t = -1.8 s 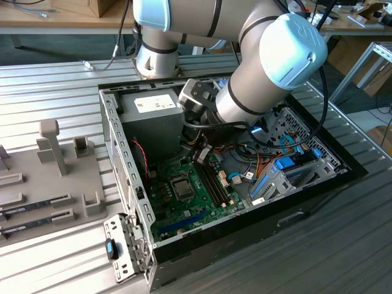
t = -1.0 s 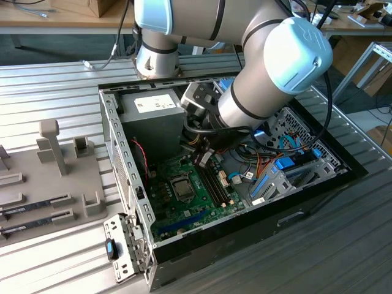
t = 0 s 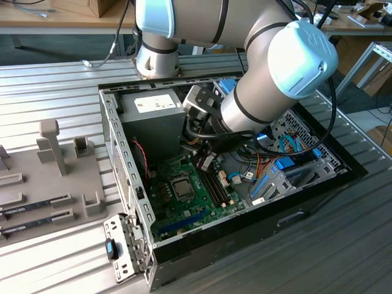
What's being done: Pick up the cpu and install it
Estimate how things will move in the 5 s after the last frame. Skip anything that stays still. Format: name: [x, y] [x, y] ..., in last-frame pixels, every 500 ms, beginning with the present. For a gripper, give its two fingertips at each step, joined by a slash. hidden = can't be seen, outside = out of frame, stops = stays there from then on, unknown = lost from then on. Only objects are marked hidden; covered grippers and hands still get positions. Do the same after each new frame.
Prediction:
gripper: [196, 161]/[196, 161] [197, 163]/[196, 163] [197, 166]/[197, 166] [199, 170]/[199, 171] [200, 173]/[200, 173] [200, 174]/[200, 174] [202, 177]/[202, 177] [203, 180]/[203, 180] [203, 178]/[203, 179] [203, 175]/[203, 175] [200, 168]/[200, 168]

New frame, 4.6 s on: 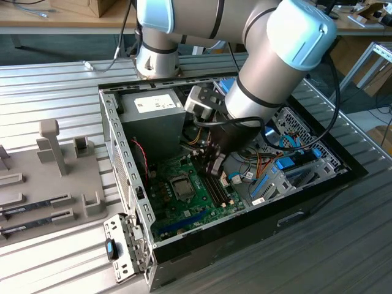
gripper: [203, 174]/[203, 175] [199, 166]/[199, 166] [201, 161]/[201, 162] [198, 156]/[198, 156] [192, 145]/[192, 145] [191, 144]/[191, 144] [190, 145]/[190, 145] [187, 146]/[187, 146] [185, 147]/[185, 147] [184, 148]/[184, 148] [186, 151]/[186, 151]

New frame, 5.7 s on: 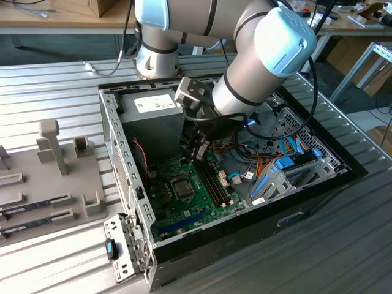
gripper: [187, 154]/[187, 154] [189, 157]/[189, 157] [190, 160]/[190, 160] [192, 163]/[191, 163] [192, 165]/[192, 165] [193, 167]/[193, 167] [194, 171]/[194, 171] [195, 173]/[195, 174] [196, 176]/[196, 176] [197, 178]/[197, 178] [198, 181]/[198, 181]

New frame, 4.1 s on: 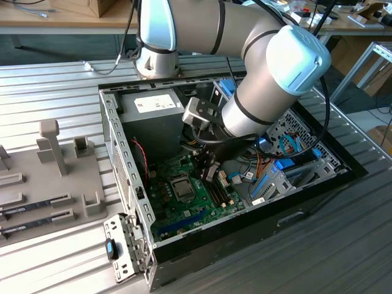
gripper: [196, 176]/[196, 177] [197, 179]/[197, 179] [198, 181]/[198, 182] [200, 181]/[200, 182] [201, 182]/[201, 182] [201, 182]/[201, 182] [201, 183]/[201, 183] [200, 184]/[200, 184] stops

